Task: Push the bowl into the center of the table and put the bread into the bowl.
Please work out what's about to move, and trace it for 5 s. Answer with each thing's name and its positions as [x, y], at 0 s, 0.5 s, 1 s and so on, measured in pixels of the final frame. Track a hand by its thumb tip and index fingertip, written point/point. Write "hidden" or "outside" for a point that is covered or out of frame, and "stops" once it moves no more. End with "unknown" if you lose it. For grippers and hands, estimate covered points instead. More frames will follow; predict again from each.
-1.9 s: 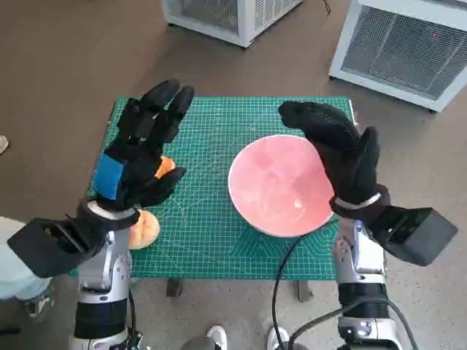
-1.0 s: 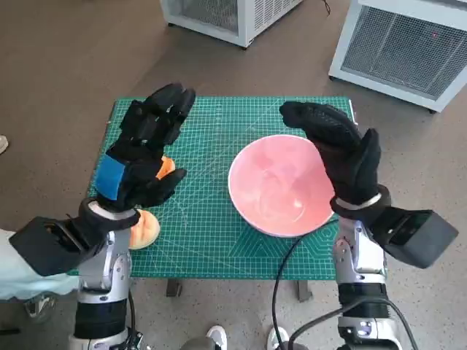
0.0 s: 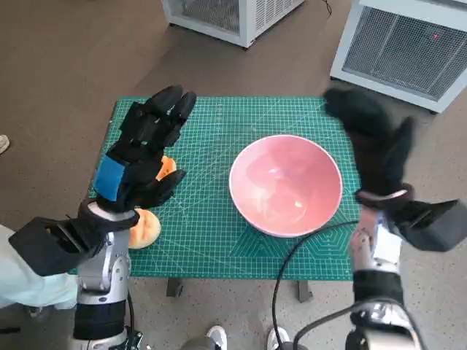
pink bowl: [285, 185] [285, 185] [285, 185] [282, 185] [269, 184] [256, 184] [234, 184] [227, 184] stops
hand on the left: [183, 172]/[193, 94] [182, 173]/[191, 95] [180, 174]/[188, 96] [177, 175]/[183, 97] [168, 182]/[172, 102] [157, 187]/[160, 106] [150, 194]/[148, 113] [149, 195]/[143, 117] [152, 188]/[147, 109] [155, 180]/[154, 98] [155, 174]/[155, 91]
hand on the right: [410, 119]/[326, 95] [403, 127]/[337, 109] [397, 136]/[349, 124] [386, 142]/[351, 134] [367, 136]/[332, 129] [352, 131]/[317, 123] [332, 120]/[297, 115] [324, 115]/[288, 110] [332, 110]/[282, 101] [342, 106]/[275, 91] [349, 106]/[271, 87]

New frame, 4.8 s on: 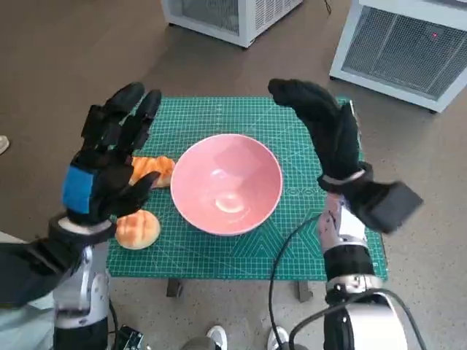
oblong ridged bread: [150, 171] [150, 171] [150, 171] [150, 171] [150, 171] [150, 171] hidden hidden hidden [134, 147] [148, 133]
hand on the left: [158, 174]/[158, 92] [152, 173]/[152, 91] [146, 172]/[146, 90] [140, 171]/[141, 89] [131, 173]/[136, 108] [141, 181]/[153, 127] [149, 187]/[168, 141] [152, 189]/[172, 152] [151, 188]/[170, 159] [143, 172]/[160, 140] [154, 152]/[172, 115]
hand on the right: [348, 104]/[271, 85] [351, 109]/[271, 89] [354, 115]/[271, 92] [357, 121]/[271, 96] [356, 119]/[271, 95] [358, 118]/[272, 95] [360, 117]/[273, 95] [360, 118]/[274, 96] [361, 119]/[273, 97] [364, 119]/[275, 98] [365, 120]/[275, 97]

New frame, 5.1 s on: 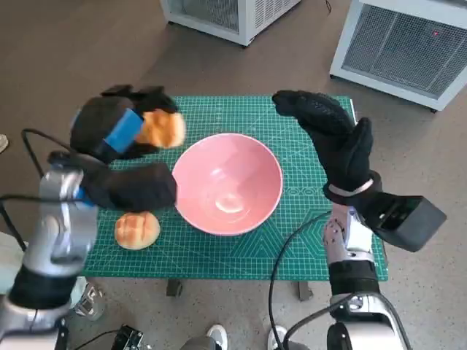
oblong ridged bread: [152, 129] [217, 153] [223, 169] [228, 189] [237, 181] [228, 196] stops
hand on the left: [157, 149]/[176, 110] [212, 174]/[245, 141] [218, 189]/[252, 157] [223, 205]/[257, 167] [219, 209]/[256, 152] [192, 212]/[229, 136] [157, 225]/[186, 141] [136, 240]/[158, 156] [144, 253]/[167, 178] [142, 254]/[165, 194] [137, 252]/[156, 201]
hand on the right: [365, 120]/[275, 97] [363, 124]/[274, 102] [368, 125]/[278, 102] [373, 126]/[281, 102] [372, 128]/[282, 104] [371, 128]/[281, 105] [368, 130]/[278, 107] [364, 130]/[276, 109] [363, 128]/[275, 108] [367, 127]/[278, 107] [369, 126]/[278, 106]

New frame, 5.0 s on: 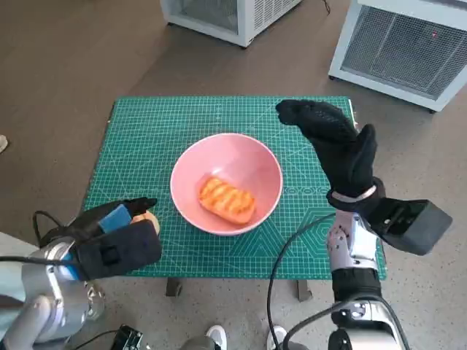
hand on the left: [137, 252]/[156, 201] [135, 249]/[152, 206] [134, 246]/[155, 213] [129, 235]/[153, 214] [130, 203]/[151, 184] [133, 181]/[154, 163] [135, 218]/[160, 159] [142, 248]/[164, 170] [148, 256]/[166, 178] [151, 252]/[167, 183] [153, 246]/[167, 189]
hand on the right: [369, 126]/[278, 106] [369, 126]/[279, 106] [369, 126]/[279, 106] [370, 127]/[279, 107] [370, 127]/[279, 108] [372, 130]/[281, 110] [375, 136]/[285, 113] [373, 138]/[284, 114] stops

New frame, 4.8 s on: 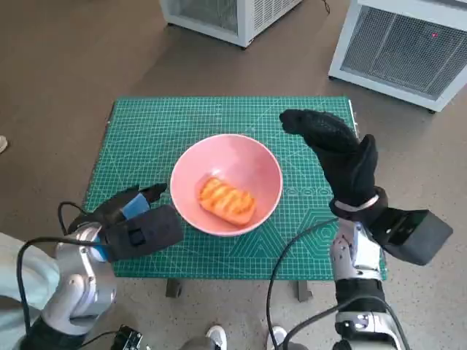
round bread bun: hidden hidden hidden hidden hidden [139, 175] [193, 155] [219, 157] [229, 172] [237, 182] [238, 176]
hand on the left: [153, 249]/[166, 186] [154, 243]/[168, 195] [154, 238]/[168, 202] [151, 233]/[165, 202] [151, 214]/[165, 182] [150, 196]/[166, 162] [199, 174]/[220, 144] [222, 177]/[245, 151] [223, 187]/[255, 144] [224, 192]/[259, 131] [227, 180]/[236, 94]
hand on the right: [369, 136]/[282, 116] [370, 137]/[282, 117] [369, 138]/[282, 118] [368, 137]/[281, 119] [367, 137]/[281, 119] [367, 137]/[282, 120] [367, 133]/[280, 116] [371, 133]/[283, 114] [373, 134]/[285, 114] [376, 134]/[286, 112] [379, 131]/[288, 108]

